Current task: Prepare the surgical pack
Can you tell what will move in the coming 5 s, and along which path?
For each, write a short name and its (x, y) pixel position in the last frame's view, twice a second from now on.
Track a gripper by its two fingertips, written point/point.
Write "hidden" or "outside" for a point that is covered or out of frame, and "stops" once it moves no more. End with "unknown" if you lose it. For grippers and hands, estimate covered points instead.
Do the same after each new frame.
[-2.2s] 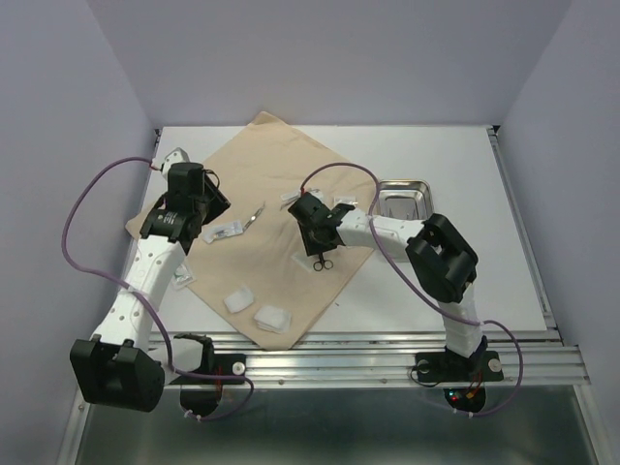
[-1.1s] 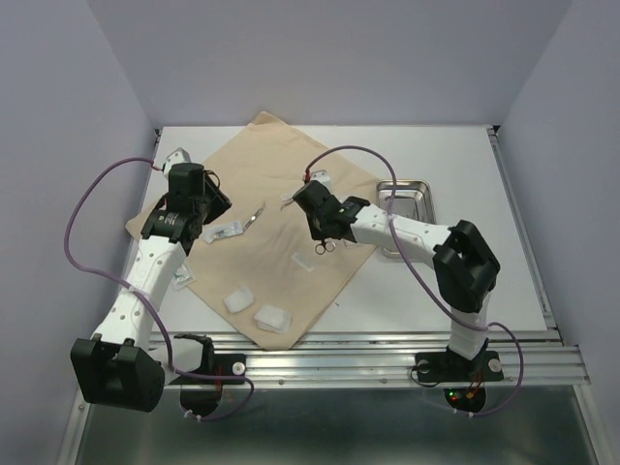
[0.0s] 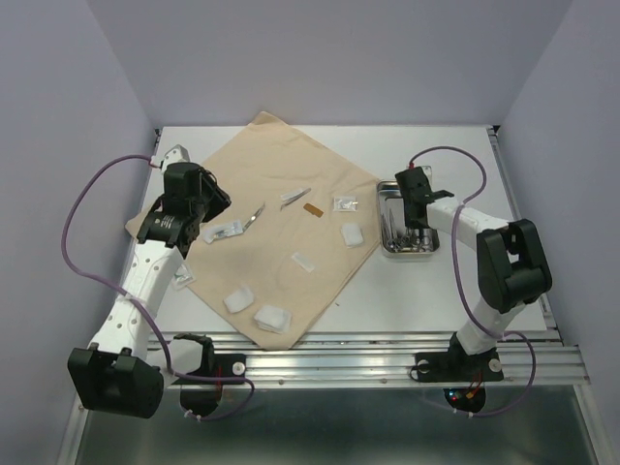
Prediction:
right gripper: (409, 228)/(416, 228) (389, 218)/(410, 219) (345, 212)/(366, 209) (312, 221)/(328, 214) (313, 216)/(320, 213) (346, 210)/(352, 209) (389, 207)/(396, 208) (392, 211)/(401, 211) (389, 212)/(406, 212) (347, 206)/(367, 206) (305, 200)/(328, 199)

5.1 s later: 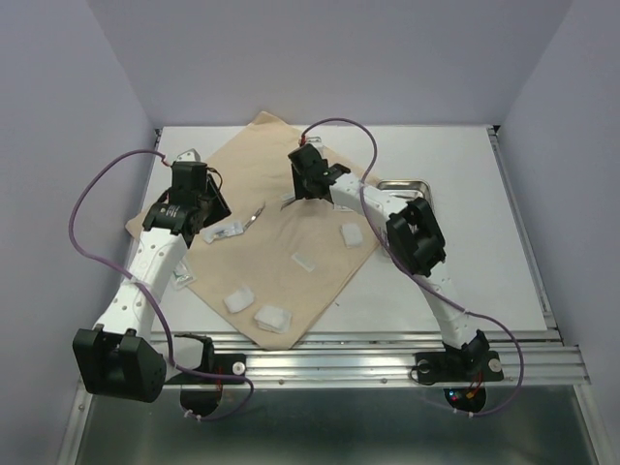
steel tweezers: (295, 199) (295, 199) (298, 203) (291, 212) (286, 219) (287, 216) (286, 216) (286, 217) (288, 217) (290, 215) (321, 255)
left gripper: (230, 214)/(206, 227) (228, 215)/(203, 229) (227, 216)/(202, 230) (227, 217)/(203, 230) (240, 219)/(213, 232) (279, 228)/(254, 231) (295, 210)/(266, 213) (305, 209)/(278, 207) (301, 210)/(286, 207) (294, 207)/(289, 206) (330, 248)/(325, 244)
right gripper: (296, 199)/(320, 198) (295, 193)/(316, 193) (301, 201)/(310, 199) (294, 210)/(306, 207) (293, 218)/(314, 208) (337, 192)/(361, 189) (350, 210)/(373, 206) (356, 218)/(379, 214) (356, 219)/(380, 215) (356, 219)/(380, 215) (366, 226)/(388, 223)

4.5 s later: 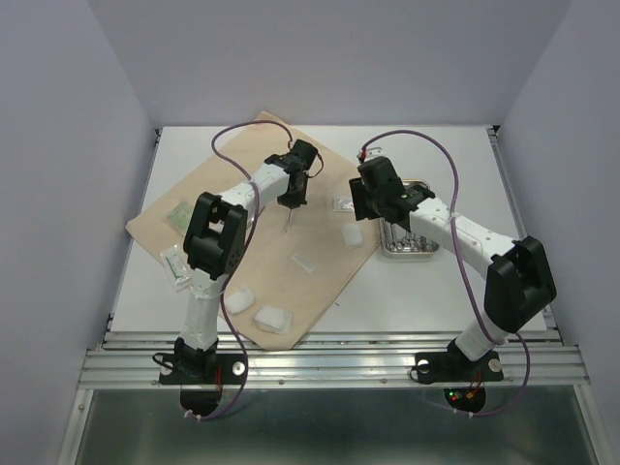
steel tweezers: (290, 215) (321, 255) (324, 270) (324, 270) (324, 271) (321, 272) (319, 269) (320, 258) (316, 244) (300, 237) (345, 215)
narrow white strip packet: (303, 262) (303, 262) (303, 262) (303, 262) (303, 262) (303, 262) (303, 261) (304, 254) (305, 239) hidden (290, 244)
left gripper: (294, 207)/(289, 206) (330, 248)/(325, 244) (334, 256)/(314, 241) (283, 210)/(254, 210) (263, 208)/(232, 213) (255, 214)/(222, 221) (253, 215)/(219, 222) stops
right gripper: (356, 219)/(380, 215) (366, 226)/(388, 223) (376, 234)/(398, 232) (343, 251)/(363, 265) (325, 264)/(346, 276) (318, 271)/(336, 277) (321, 268)/(330, 271) (322, 259)/(330, 262) (320, 245)/(328, 249) (304, 239)/(311, 242) (348, 217)/(354, 221)

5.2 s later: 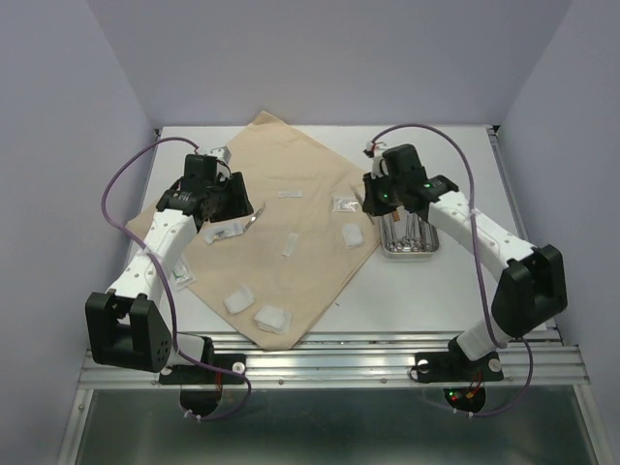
steel tweezers: (363, 205) (396, 218) (422, 228) hidden hidden hidden hidden hidden hidden hidden (422, 228)
narrow white strip packet: (290, 244) (290, 244) (290, 244) (290, 244) (290, 244) (290, 244) (290, 244) (290, 244) (290, 244) hidden (306, 241)
right gripper: (365, 208)/(371, 213) (394, 221)/(401, 223) (416, 231)/(427, 232) (394, 229)/(408, 229) (372, 228)/(390, 227) (350, 227)/(371, 225) (328, 226)/(352, 223) (305, 235)/(328, 231) (282, 250)/(302, 245) (292, 246)/(300, 245) (305, 238)/(318, 238)

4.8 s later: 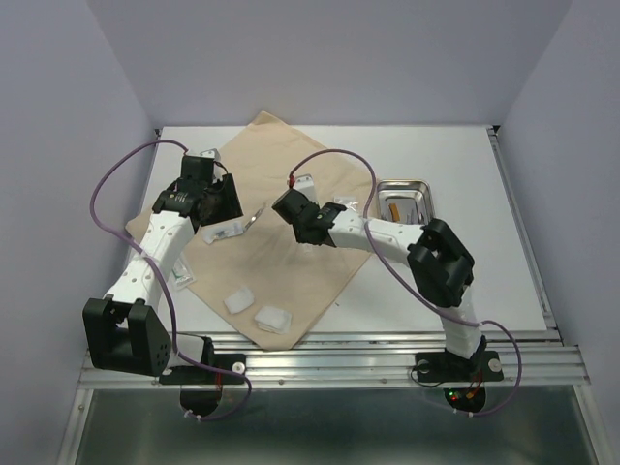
steel scalpel: (254, 217) (254, 217) (254, 217) (254, 217) (254, 217) (254, 217) (254, 217) (254, 217) (254, 217) (258, 219) (268, 218)
left gripper: (241, 215)/(208, 225) (241, 215)/(208, 225) (241, 215)/(208, 225) (241, 215)/(208, 225) (241, 215)/(208, 225) (241, 215)/(208, 225) (242, 215)/(210, 223) (249, 213)/(219, 219) (265, 212)/(237, 212) (271, 212)/(253, 210) (272, 209)/(266, 208)
right gripper: (300, 242)/(309, 243) (312, 233)/(332, 230) (308, 237)/(330, 231) (299, 244)/(317, 239) (319, 229)/(328, 228) (374, 203)/(382, 203) (392, 198)/(407, 199) (391, 197)/(413, 198) (391, 198)/(415, 200) stops

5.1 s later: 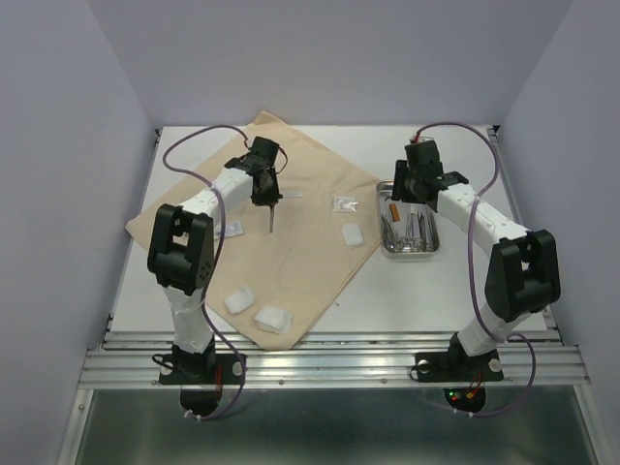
steel scalpel: (271, 215) (299, 234) (312, 243) (317, 235) (323, 226) (363, 220) (395, 221) (393, 226) stops
left gripper: (274, 205)/(268, 205) (296, 212)/(277, 224) (257, 186)/(234, 210) (246, 194)/(223, 217) (235, 202)/(211, 224) (234, 207)/(208, 228) (237, 209)/(211, 230) stops
right gripper: (393, 200)/(418, 202) (368, 213)/(392, 214) (326, 237)/(350, 233) (325, 232)/(341, 229) (323, 226)/(333, 225) (360, 220)/(367, 220) (387, 214)/(398, 214) (376, 209)/(395, 210) (361, 207)/(385, 206) (335, 209)/(362, 204) (341, 208)/(357, 206)

